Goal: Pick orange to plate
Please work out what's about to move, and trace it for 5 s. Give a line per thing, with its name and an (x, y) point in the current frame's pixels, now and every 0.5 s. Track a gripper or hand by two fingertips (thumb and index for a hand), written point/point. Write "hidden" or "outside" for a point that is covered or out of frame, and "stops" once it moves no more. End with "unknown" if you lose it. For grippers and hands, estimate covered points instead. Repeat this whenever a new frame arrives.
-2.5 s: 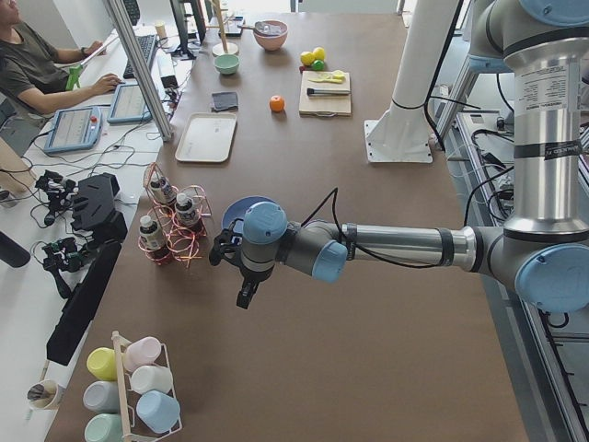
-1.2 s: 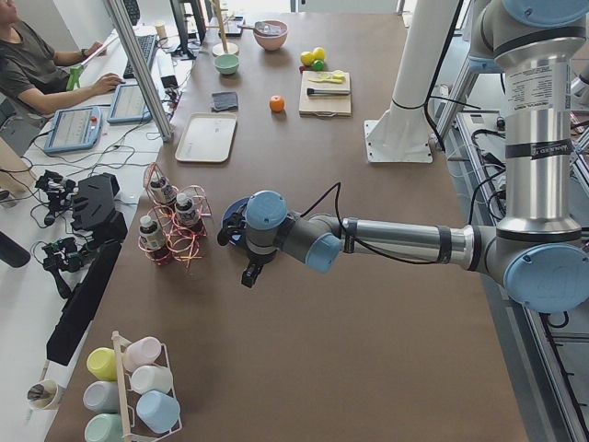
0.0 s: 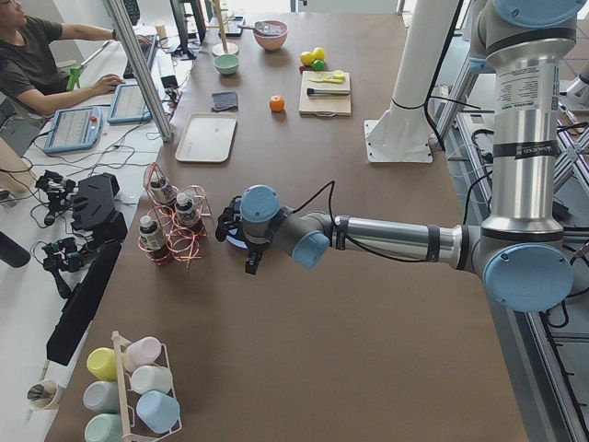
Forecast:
blue plate: (253, 222) (253, 222) (253, 222) (253, 222) (253, 222) (253, 221) (255, 208) (257, 196) (263, 181) (281, 160) (299, 140)
left gripper: (250, 274)/(252, 268) (248, 268)/(250, 262) (245, 262)/(247, 256) (245, 259)/(246, 253) (246, 257)/(248, 252) (247, 255)/(249, 250) (247, 240)/(249, 236) (247, 226)/(249, 221) (254, 208)/(256, 204) (274, 186)/(275, 181) (294, 163)/(295, 158)

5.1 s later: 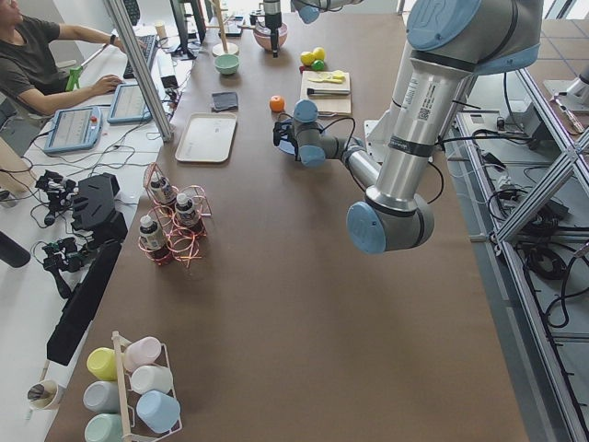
orange fruit: (277, 103) (277, 103) (277, 103) (277, 103) (283, 107) (297, 116) (310, 126) (311, 130) (312, 134) stops
left gripper: (297, 159)/(298, 155) (301, 159)/(302, 155) (303, 159)/(304, 155) (303, 160)/(304, 155) (299, 162)/(300, 157) (292, 166)/(292, 161) (284, 170)/(285, 166) (283, 172)/(284, 167) (282, 173)/(283, 168) (273, 175)/(274, 171) (261, 182)/(263, 178)
right gripper: (275, 57)/(275, 52) (275, 84)/(275, 78) (276, 103)/(276, 96) (277, 106)/(277, 98) (284, 112)/(284, 103) (297, 121)/(297, 112) (311, 130)/(311, 121) (312, 133)/(312, 125) (313, 137)/(313, 129) (303, 121)/(304, 113) (293, 100)/(294, 94)
human hand on the left: (133, 49)/(142, 49) (105, 50)/(112, 50) (87, 53)/(93, 53) (88, 57)/(94, 59) (88, 59)/(95, 63) (88, 59)/(95, 63) (88, 59)/(95, 63) (84, 63)/(88, 66) (79, 66)/(82, 69) stops
human hand on the right: (116, 77)/(124, 82) (116, 77)/(124, 82) (116, 77)/(124, 82) (116, 77)/(124, 82) (116, 77)/(124, 82) (116, 77)/(124, 82) (116, 77)/(124, 82) (95, 73)/(107, 78) (73, 68)/(90, 73) stops

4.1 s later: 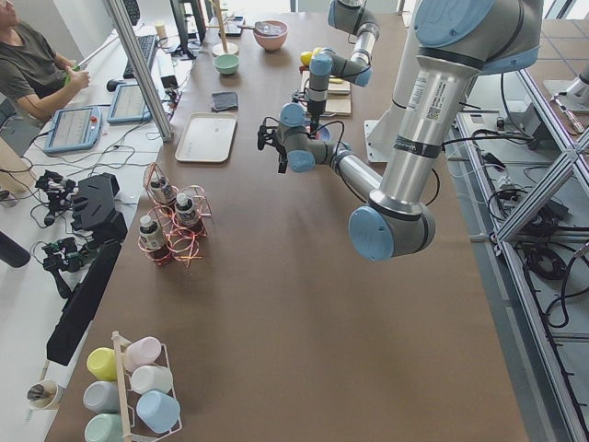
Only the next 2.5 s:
left gripper: (282, 173)/(283, 168) (270, 176)/(271, 171) (259, 192)/(261, 187) (250, 231)/(253, 226) (241, 270)/(245, 264) (236, 296)/(239, 290)
right gripper: (313, 138)/(313, 130) (301, 115)/(301, 108) (293, 100)/(294, 94) outside outside outside

